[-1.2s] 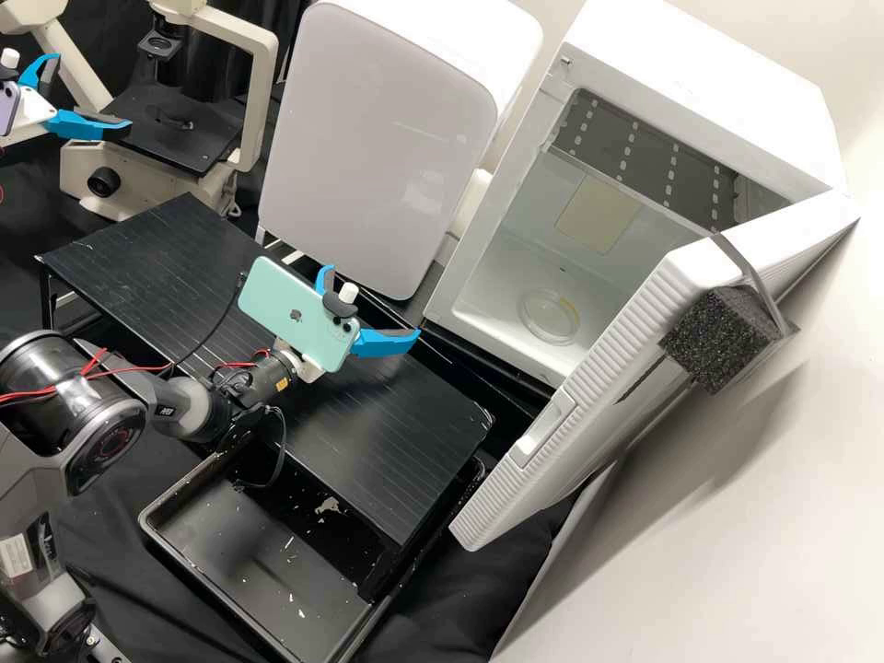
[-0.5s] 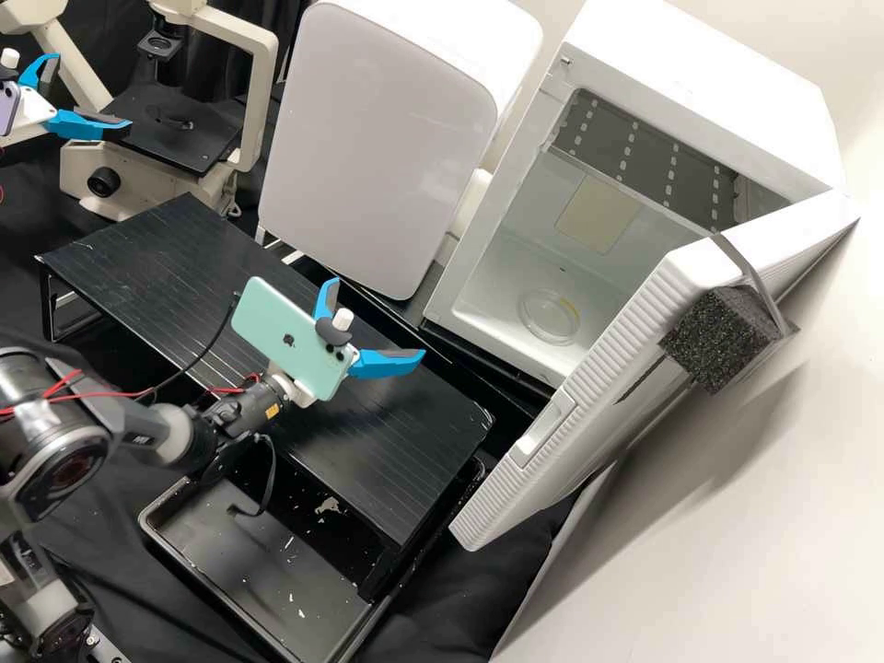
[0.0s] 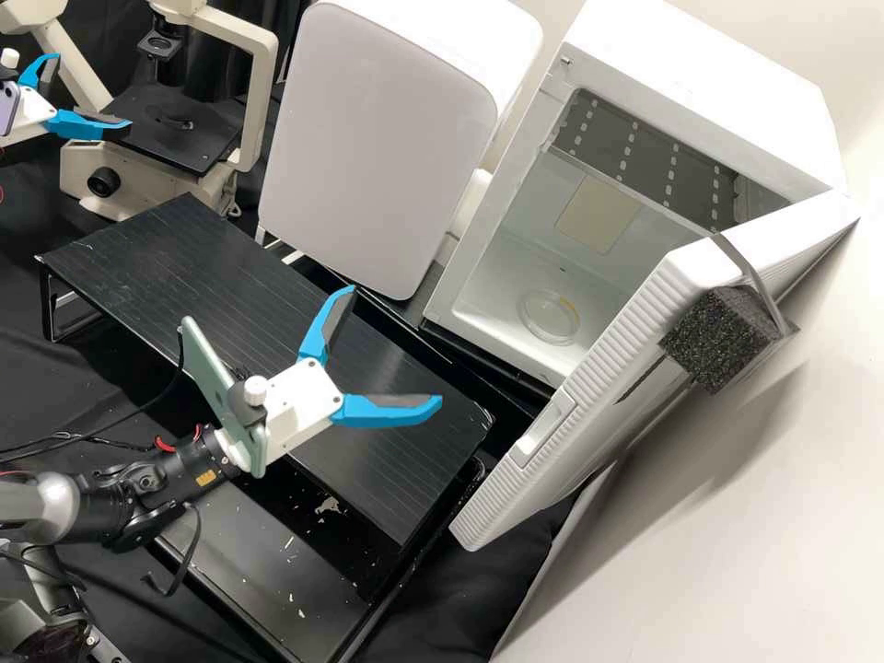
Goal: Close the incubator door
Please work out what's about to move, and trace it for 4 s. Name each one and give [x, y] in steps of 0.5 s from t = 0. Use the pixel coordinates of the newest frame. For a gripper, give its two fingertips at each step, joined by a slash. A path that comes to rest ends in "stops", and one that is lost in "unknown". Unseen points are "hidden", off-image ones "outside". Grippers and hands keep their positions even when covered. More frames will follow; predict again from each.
white ribbed incubator door: [655, 367] [655, 367] [656, 367] [648, 352] [633, 326] [619, 301] [611, 281] [610, 272] [610, 265]
robot's right gripper: [432, 410]/[349, 295] [458, 520]/[418, 377] [502, 539]/[469, 407] [504, 528]/[465, 391] [491, 505]/[446, 363] [451, 394]/[365, 277] [411, 321]/[301, 230] [429, 345]/[334, 256] [441, 316]/[347, 237]

